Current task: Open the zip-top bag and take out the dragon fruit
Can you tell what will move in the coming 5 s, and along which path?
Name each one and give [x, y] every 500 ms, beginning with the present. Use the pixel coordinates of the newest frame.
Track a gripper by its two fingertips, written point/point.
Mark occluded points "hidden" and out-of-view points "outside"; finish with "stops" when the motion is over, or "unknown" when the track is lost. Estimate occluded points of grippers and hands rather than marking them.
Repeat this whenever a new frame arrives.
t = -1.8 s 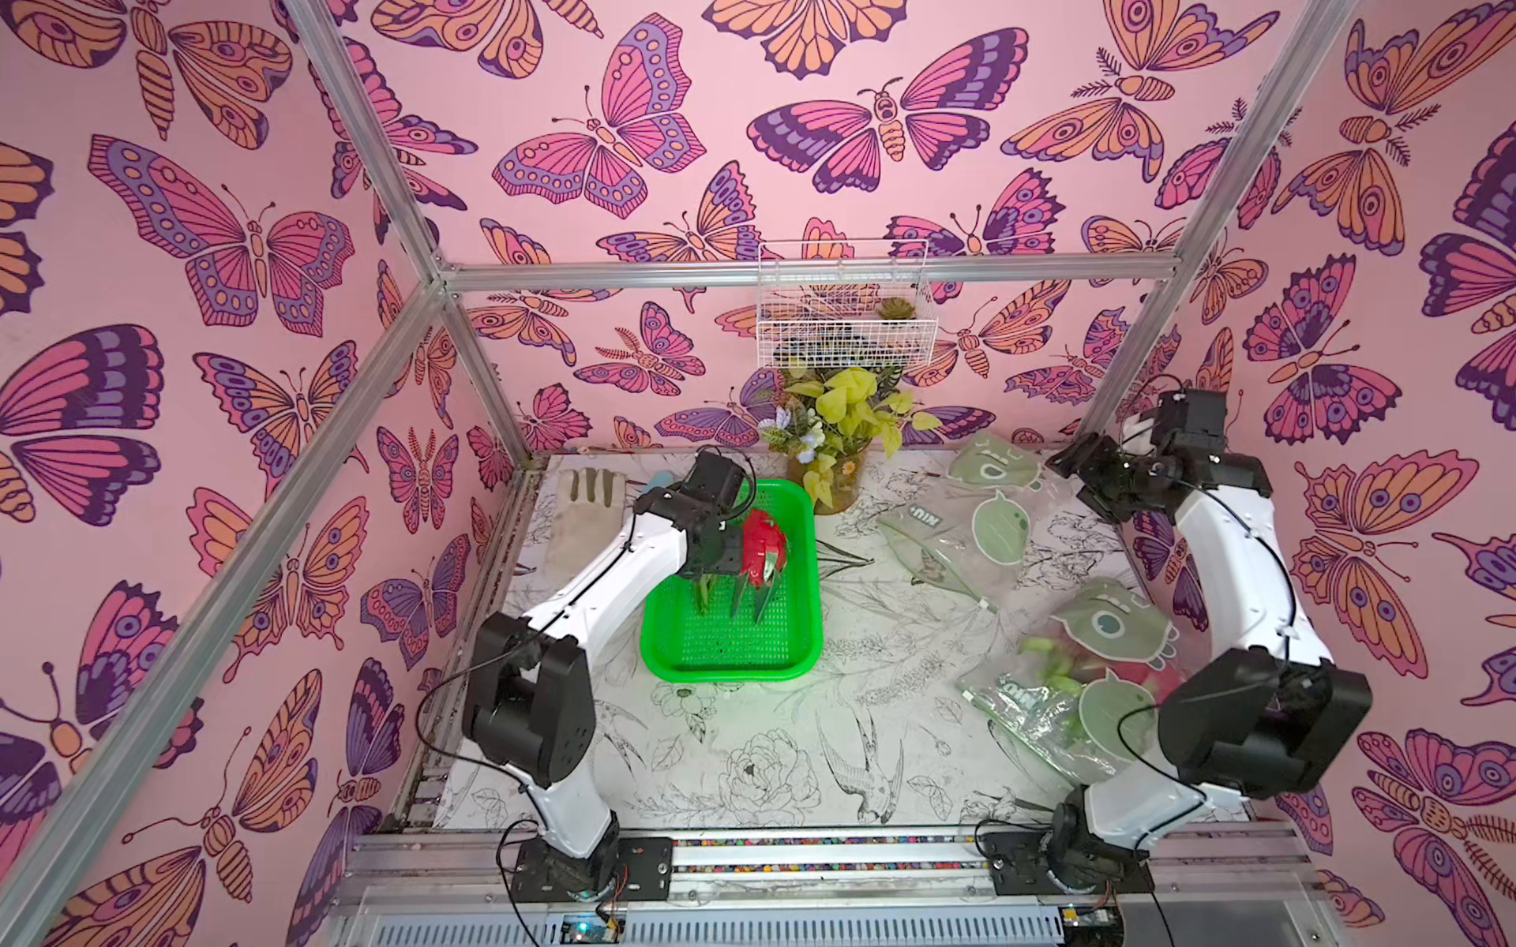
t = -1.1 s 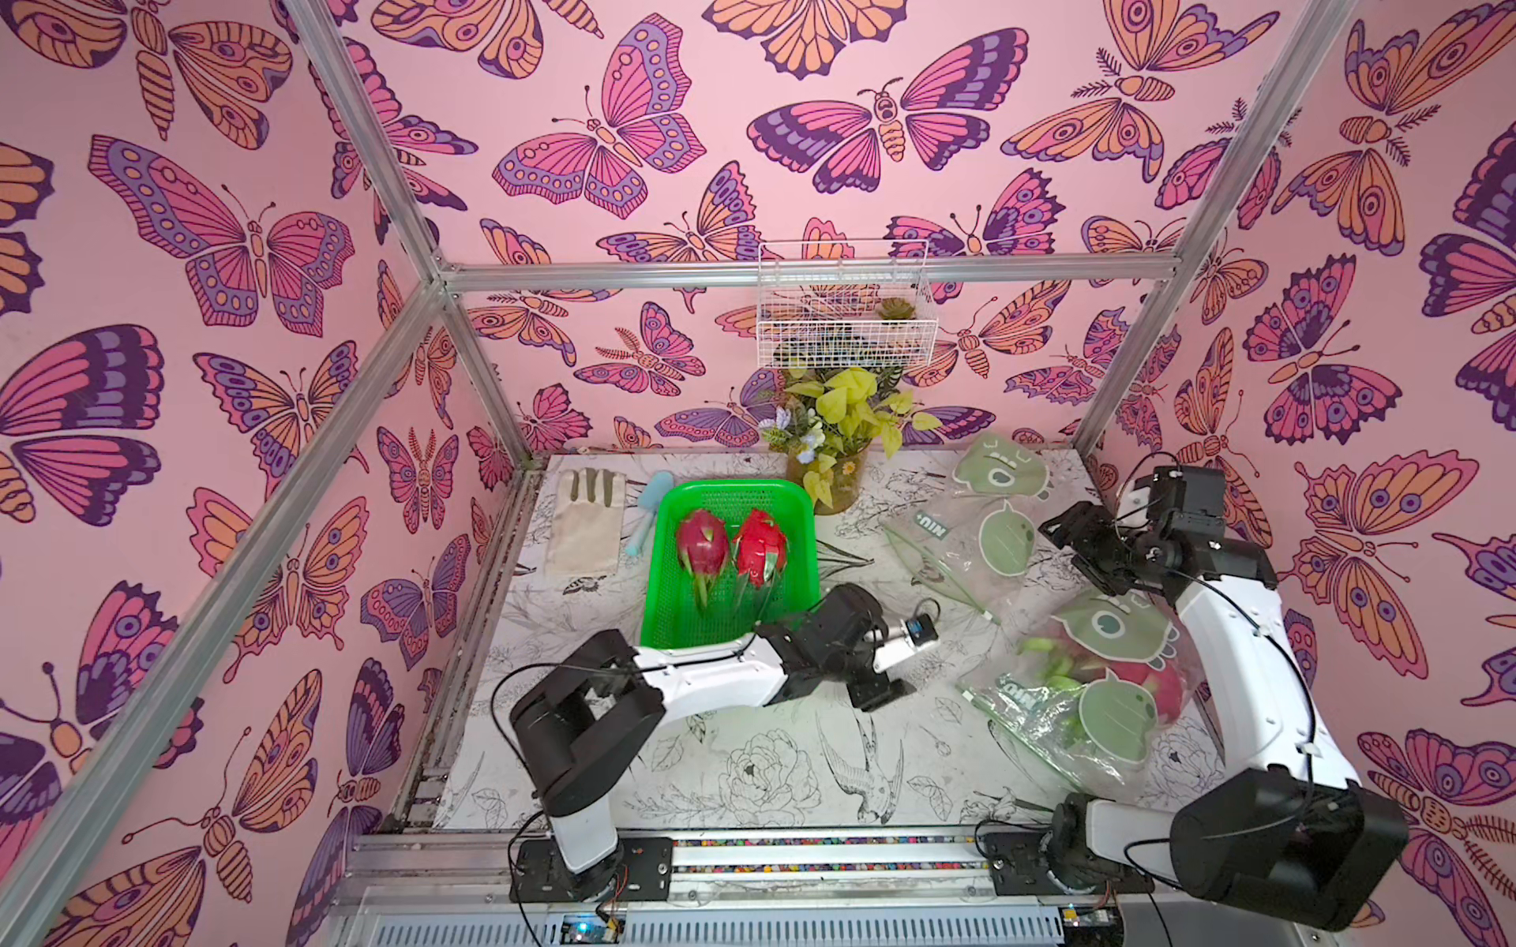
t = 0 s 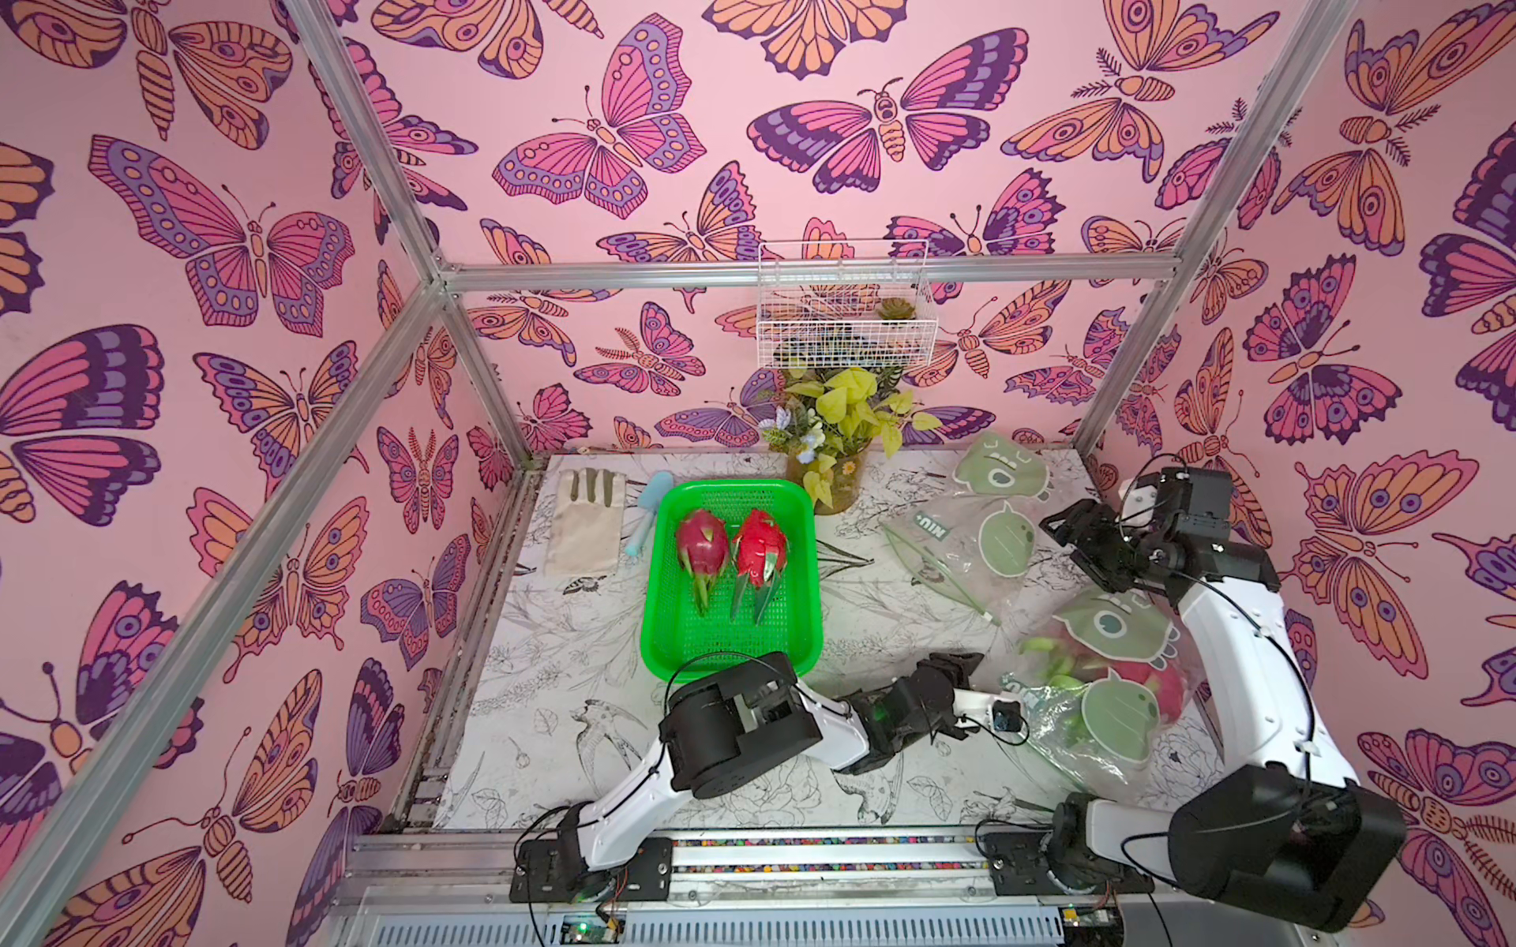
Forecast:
clear zip-top bag with green print: [1087, 684] [1075, 684] [1020, 678] [927, 629] [920, 605] stops
pink dragon fruit with green tips: [1097, 656] [1078, 654] [1005, 660] [884, 616] [883, 598] [878, 593] [881, 596] [862, 614] stops
pink dragon fruit with green tips: [1137, 689] [1113, 696] [1020, 701] [915, 669] [918, 642] [921, 632] [929, 631] [918, 644] [913, 643] stops
robot's left gripper: [981, 655]/[987, 693] [991, 681]/[991, 685] [983, 586]/[985, 591] [925, 539]/[928, 543] [888, 525]/[892, 528] [885, 524]/[888, 525] [823, 525]/[852, 556] [862, 507]/[873, 534] [872, 520]/[872, 521] [878, 518]/[879, 519] [885, 521]/[885, 522]
robot's right gripper: [1043, 522]/[1071, 553] [1042, 519]/[1069, 550] [1050, 464]/[1072, 491] [1010, 475]/[1026, 493] [929, 534]/[953, 524] [924, 551]/[928, 549] [933, 553]/[933, 552] [925, 566]/[926, 565] [923, 570]/[924, 568] [898, 513]/[914, 488] [886, 527]/[895, 505]

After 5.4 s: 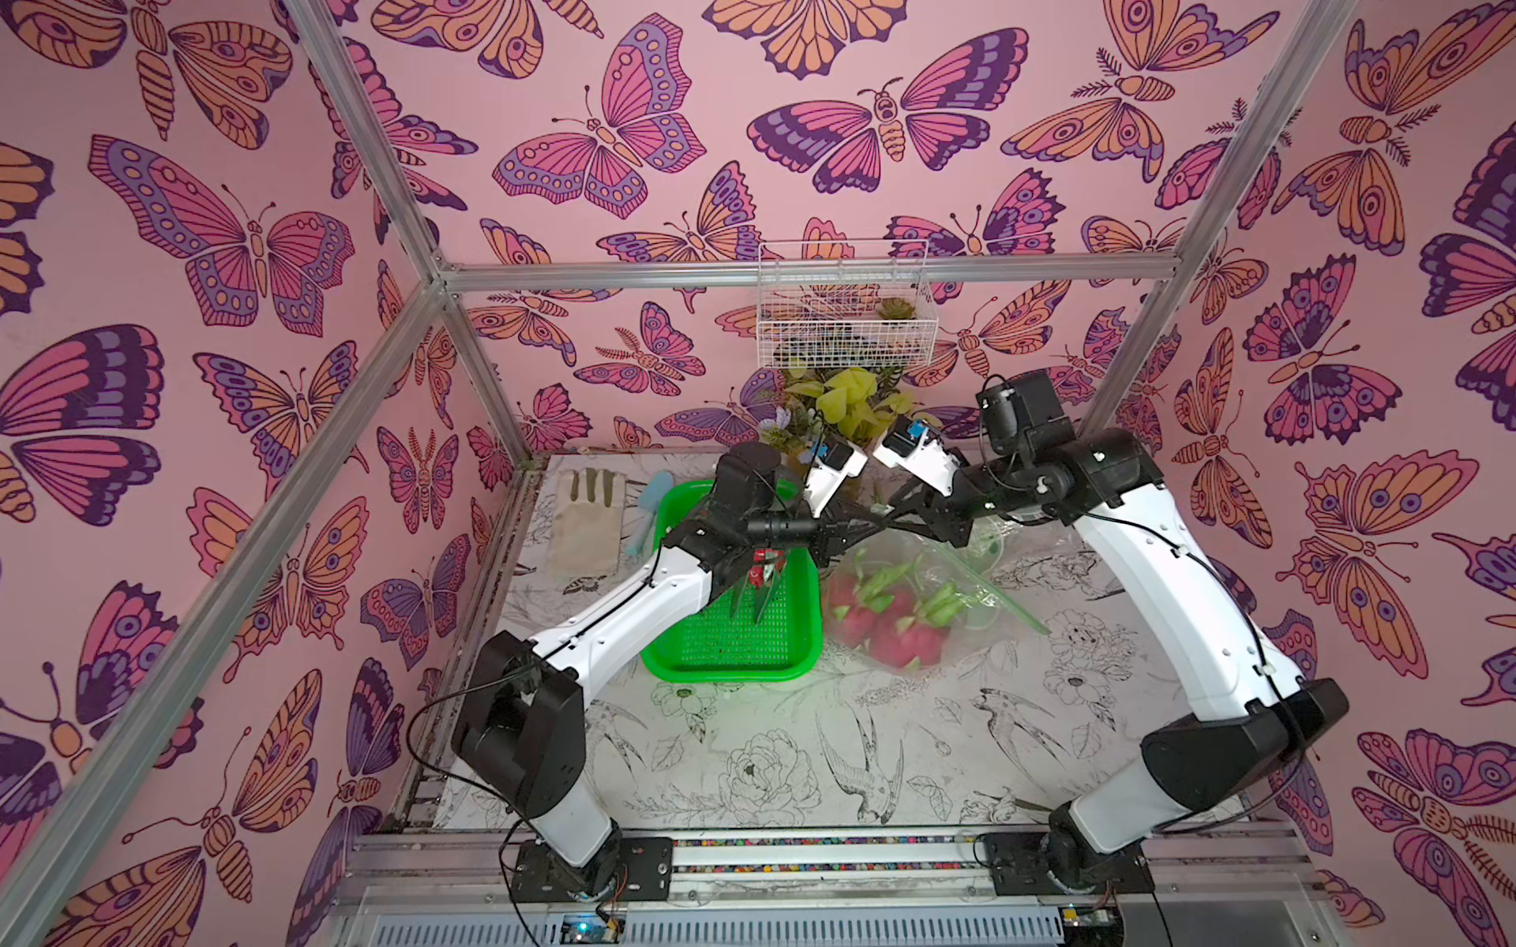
robot's left gripper: [886, 522]/[886, 523] [886, 523]/[886, 524] [881, 518]/[887, 528] [884, 521]/[887, 533] [885, 526]/[887, 540] [888, 535]/[888, 535] [886, 537]/[886, 538] [871, 530]/[871, 530] [862, 520]/[862, 521] [847, 507]/[847, 507] [844, 504]/[844, 505]
robot's right gripper: [884, 522]/[890, 505] [882, 518]/[885, 508] [887, 517]/[889, 512] [892, 525]/[893, 520] [891, 530]/[892, 525] [893, 533]/[894, 528] [905, 541]/[907, 536] [919, 557]/[921, 552] [963, 561]/[966, 556] [993, 570]/[996, 565] [1014, 572]/[1017, 567]

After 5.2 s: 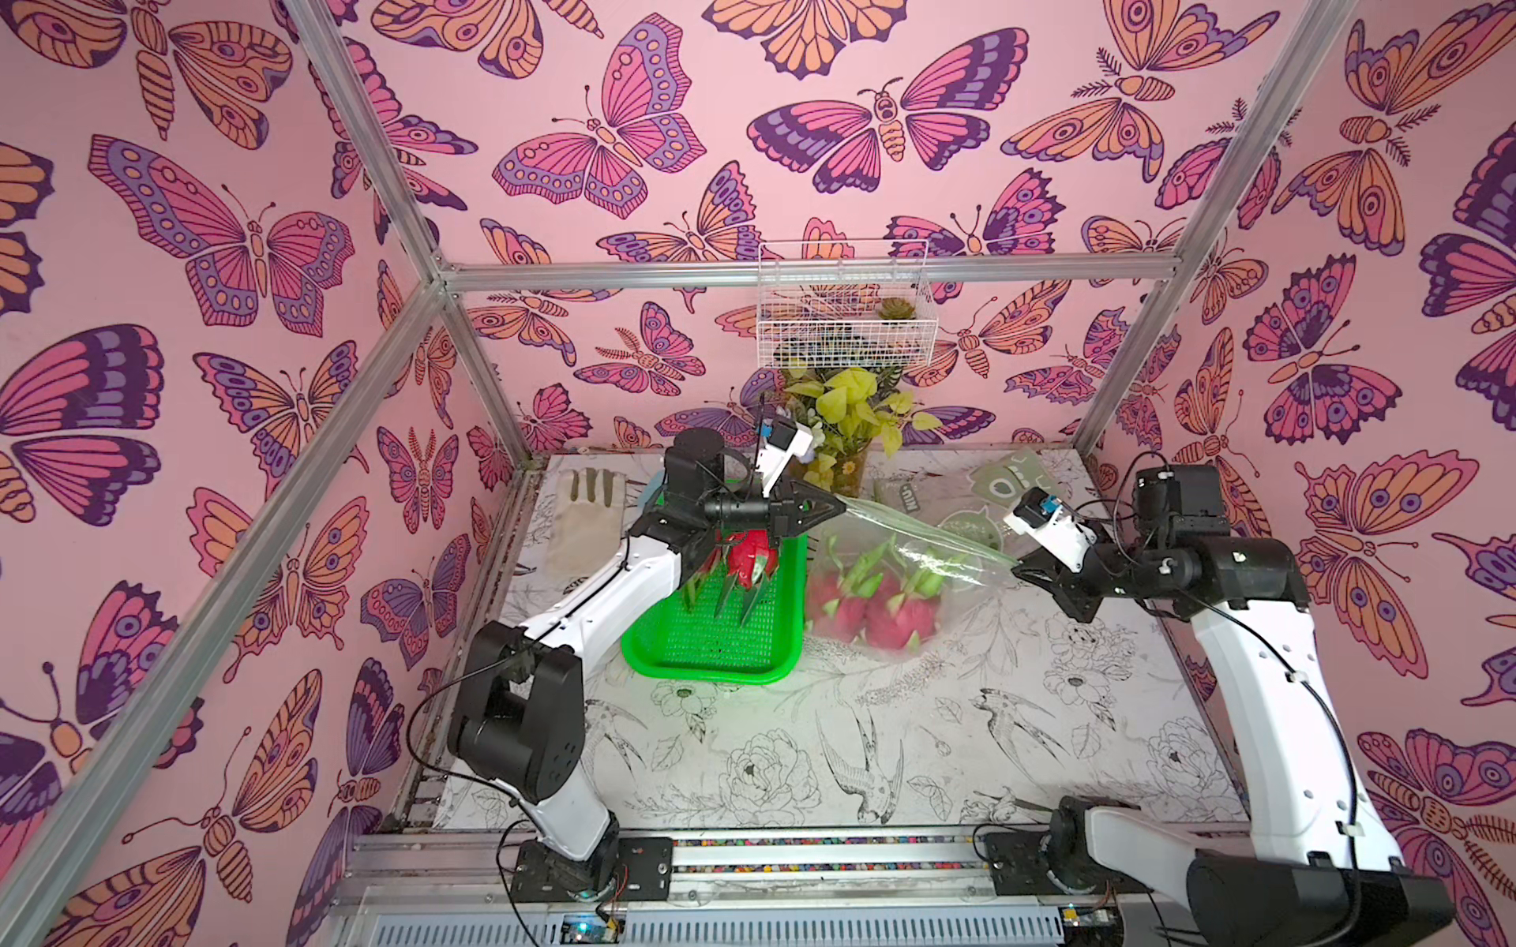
clear zip-top bag with green print: [900, 575] [917, 595] [924, 603] [922, 601] [919, 601] [908, 595] [897, 590] [891, 587] stops
pink dragon fruit with green tips: [841, 599] [873, 619] [887, 626] [886, 626] [886, 630] [875, 618] [864, 606] [859, 601] [858, 601] [860, 599] [861, 612]
pink dragon fruit with green tips: [902, 611] [940, 620] [956, 619] [954, 619] [952, 620] [937, 606] [923, 593] [915, 587] stops
robot's left gripper: [844, 503]/[844, 504] [850, 491]/[867, 521] [895, 518]/[925, 562] [881, 539]/[903, 575] [911, 552]/[911, 553] [905, 525]/[906, 525] [903, 510]/[904, 510] [912, 516]/[913, 516] [909, 510]/[910, 509] [891, 501]/[892, 501] [853, 499]/[857, 498]
robot's right gripper: [1016, 571]/[1019, 566] [1022, 557]/[1025, 551] [1007, 549]/[1009, 542] [1004, 549]/[1006, 543] [1003, 552]/[1005, 544] [1008, 514]/[1053, 496] [989, 538]/[1024, 563] [929, 576]/[948, 593] [913, 554]/[929, 570] [932, 555]/[934, 556] [950, 547]/[951, 548]

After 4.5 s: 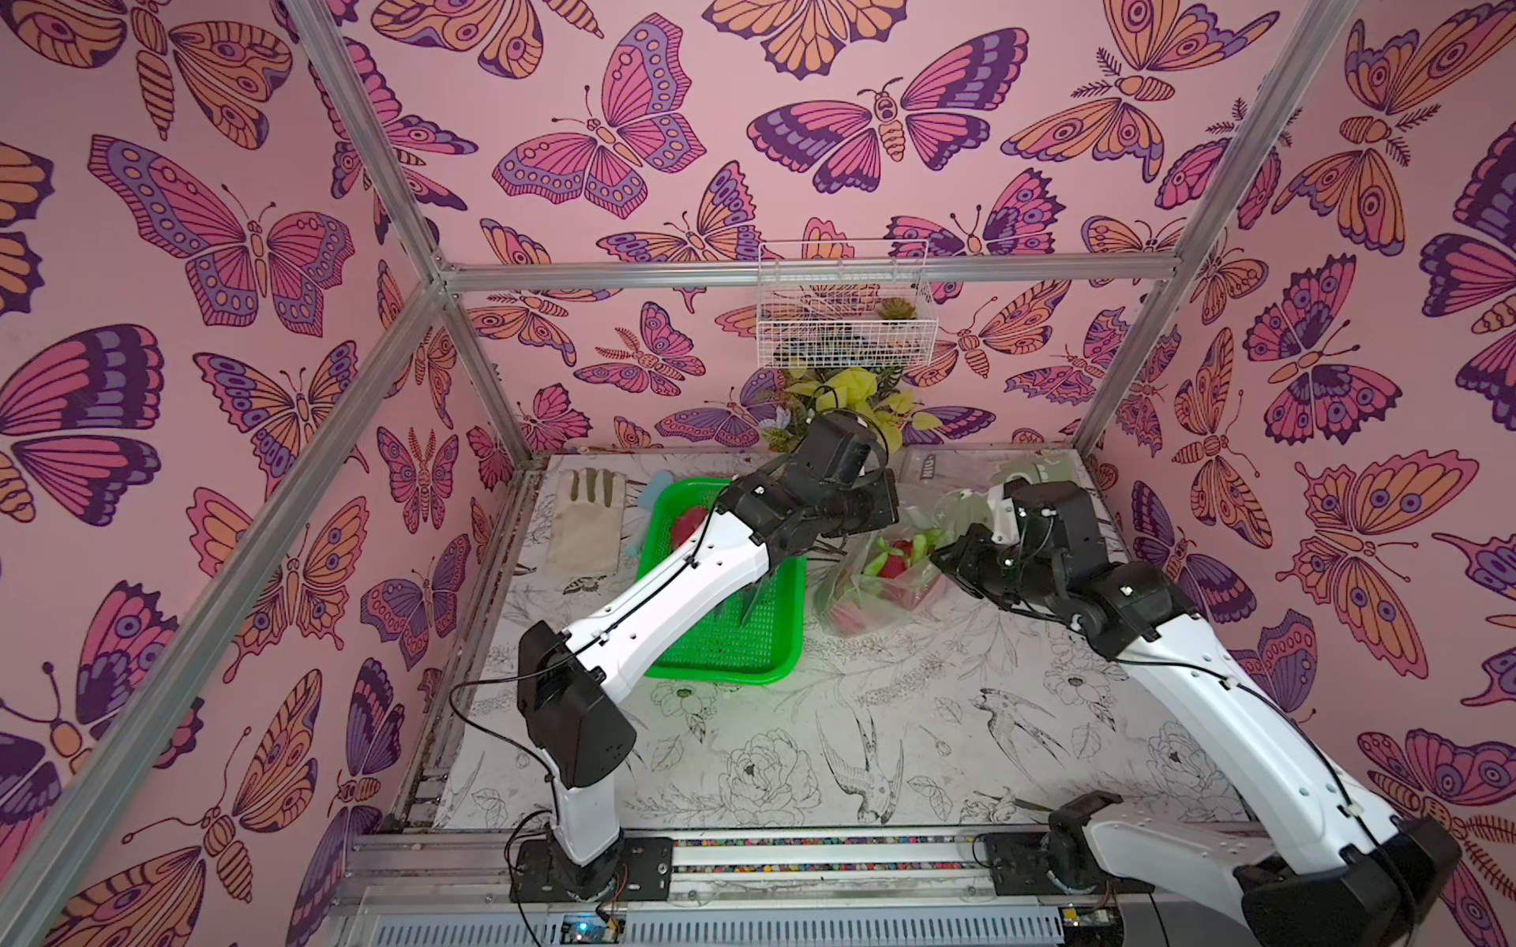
clear zip-top bag with green print: [886, 582] [885, 587] [884, 592] [884, 597] [881, 599] stops
pink dragon fruit with green tips: [860, 599] [861, 612] [862, 625] stops
pink dragon fruit with green tips: [905, 578] [909, 584] [913, 590] [914, 592] [911, 592] [914, 598] stops
robot's left gripper: [891, 501]/[892, 501] [853, 499]/[857, 498] [848, 504]/[875, 511] [894, 486]/[913, 493] [873, 519]/[898, 528] [877, 540]/[905, 549] [868, 552]/[897, 563] [860, 555]/[883, 569] [869, 566]/[884, 576] [874, 578]/[894, 592] [887, 582]/[889, 583]
robot's right gripper: [932, 555]/[934, 556] [950, 547]/[951, 548] [921, 551]/[923, 551] [922, 542]/[923, 542] [913, 540]/[915, 540] [901, 540]/[902, 540] [907, 541]/[908, 542] [905, 541]/[906, 541] [905, 542]/[906, 543] stops

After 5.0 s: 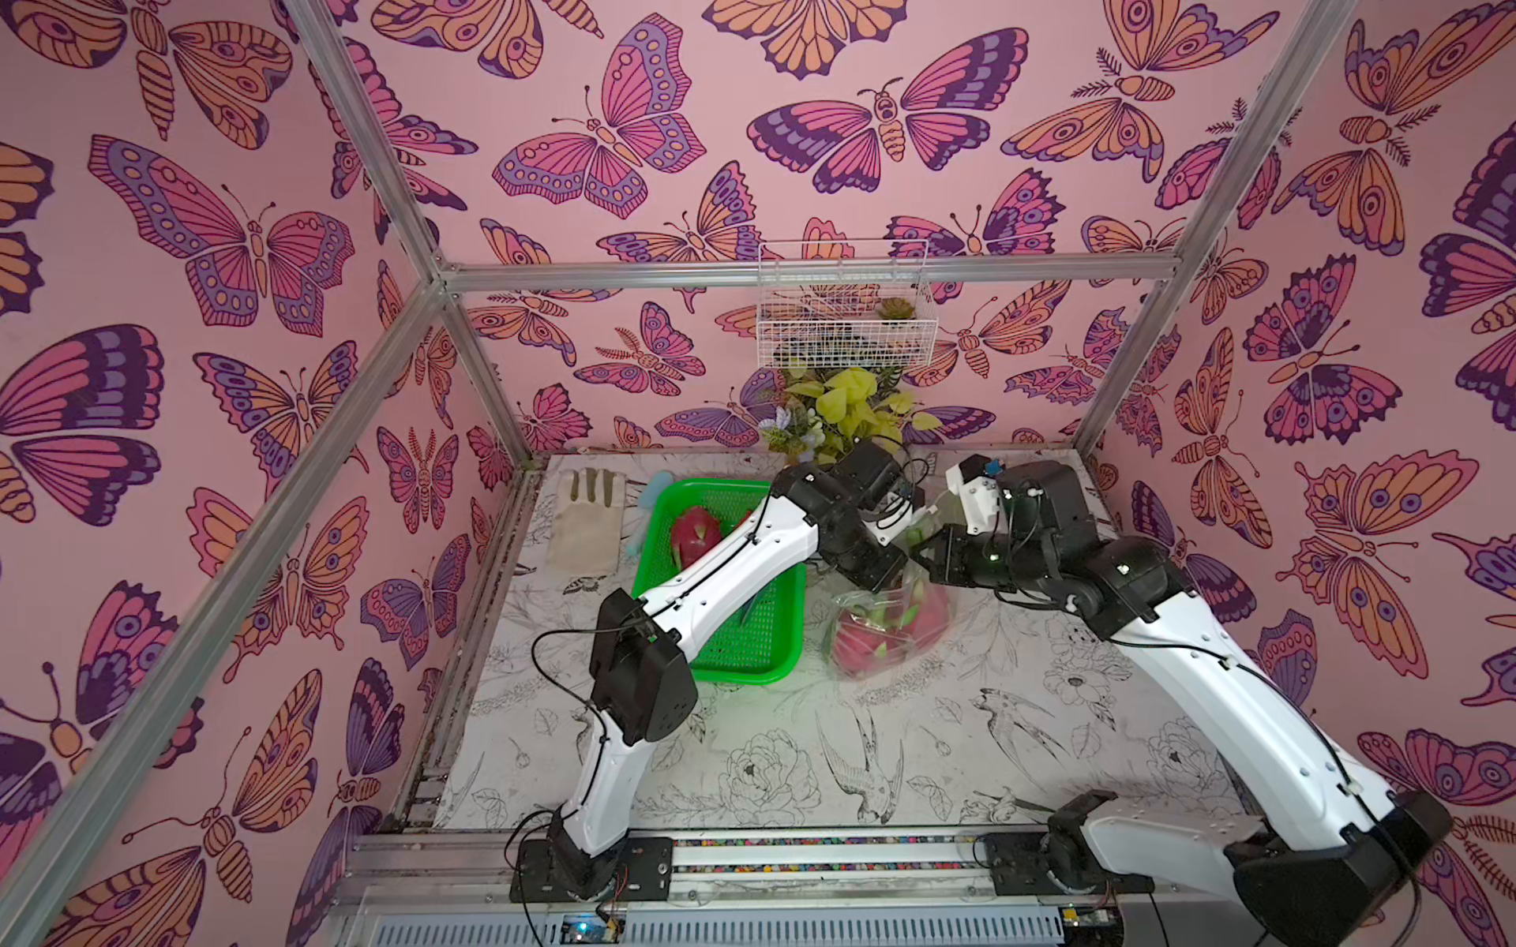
clear zip-top bag with green print: [888, 608] [865, 582] [872, 582] [880, 582] [874, 577] [878, 571] [882, 568] [884, 565] [891, 565] [900, 575] [901, 582]
pink dragon fruit with green tips: [865, 632] [884, 545] [882, 542] [881, 540] [864, 541] [862, 542] [862, 542] [862, 539] [875, 523] [888, 513] [897, 480]
pink dragon fruit with green tips: [919, 606] [857, 611] [866, 615] [875, 619] [878, 613] [882, 606] [885, 600] [886, 596] [892, 588] [897, 578] [903, 564]
robot's left gripper: [887, 582]/[889, 583] [889, 533]/[890, 534] [897, 528]/[899, 529] [881, 555]/[882, 555] [867, 539]/[868, 538] [870, 536]/[871, 535] [873, 532]/[874, 532] [875, 530]/[877, 530] [882, 525]/[884, 524] [872, 490]/[874, 490] [873, 426]/[875, 425]
robot's right gripper: [911, 552]/[913, 552] [911, 546]/[912, 546] [961, 535]/[993, 547] [977, 602]/[997, 630] [922, 595]/[936, 625] [893, 621]/[910, 648] [871, 653]/[890, 668] [871, 641]/[872, 642] [884, 645]/[884, 645] [904, 663]/[905, 664] [914, 669]/[915, 669]

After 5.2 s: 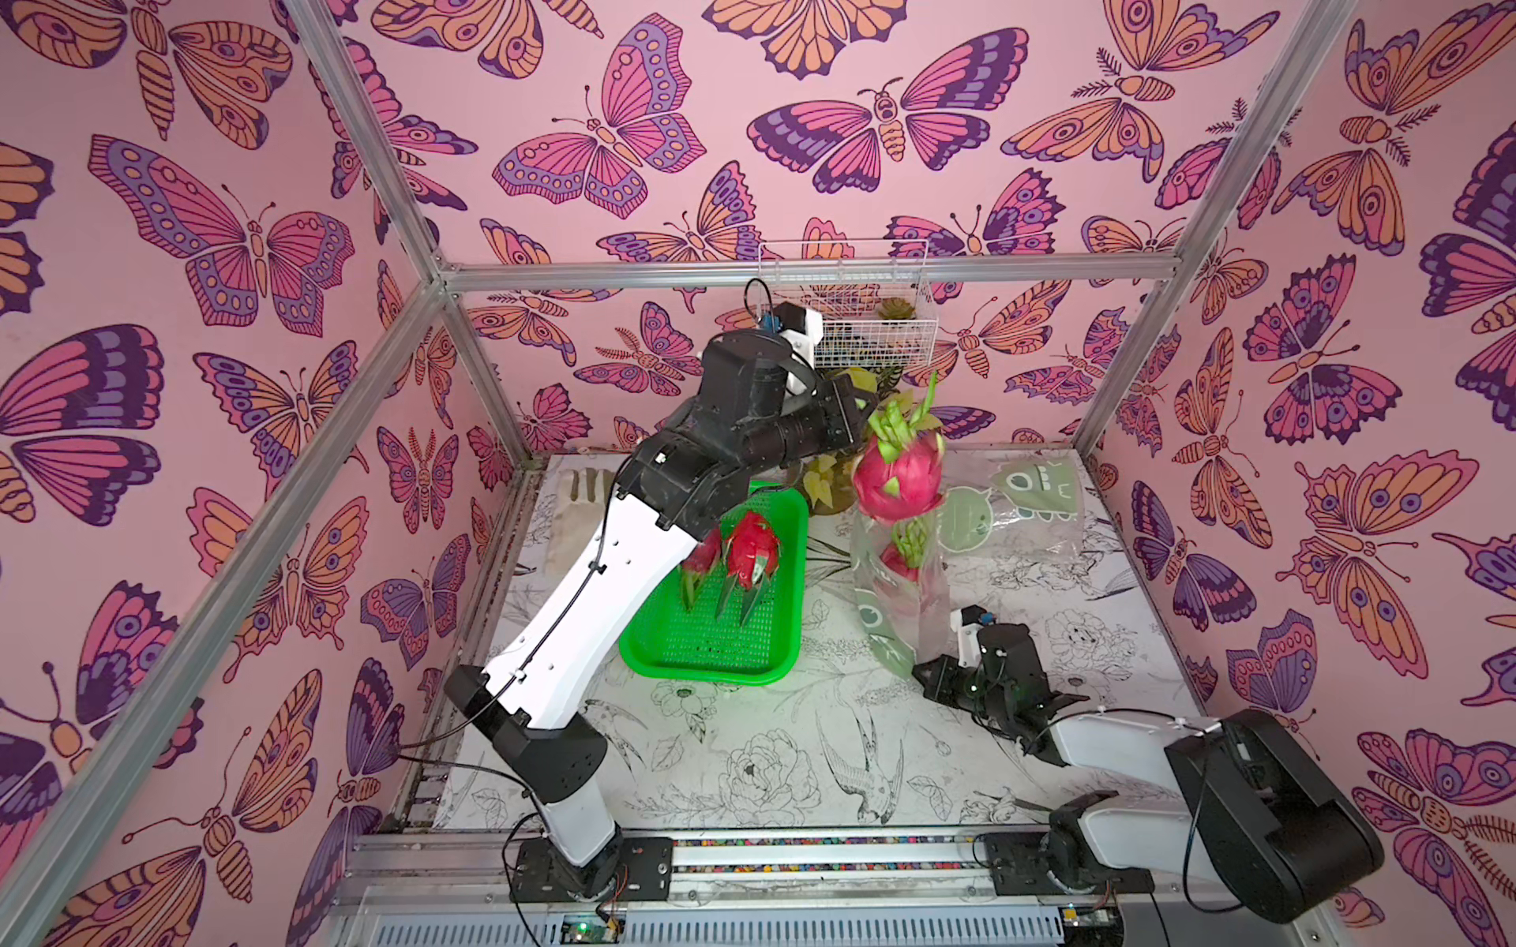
pink dragon fruit with green tips: [900, 464] [790, 478] [746, 549] [702, 620] [713, 631] [728, 637] [743, 644] stops
robot's left gripper: [873, 401]/[874, 400] [791, 401]/[793, 401] [711, 518]/[712, 517] [672, 578]/[673, 577] [657, 536]/[686, 523] [848, 456]/[873, 462] [933, 503]/[950, 514] [911, 518]/[924, 527] [885, 530]/[909, 542] [887, 515]/[910, 524] [887, 502]/[911, 509]

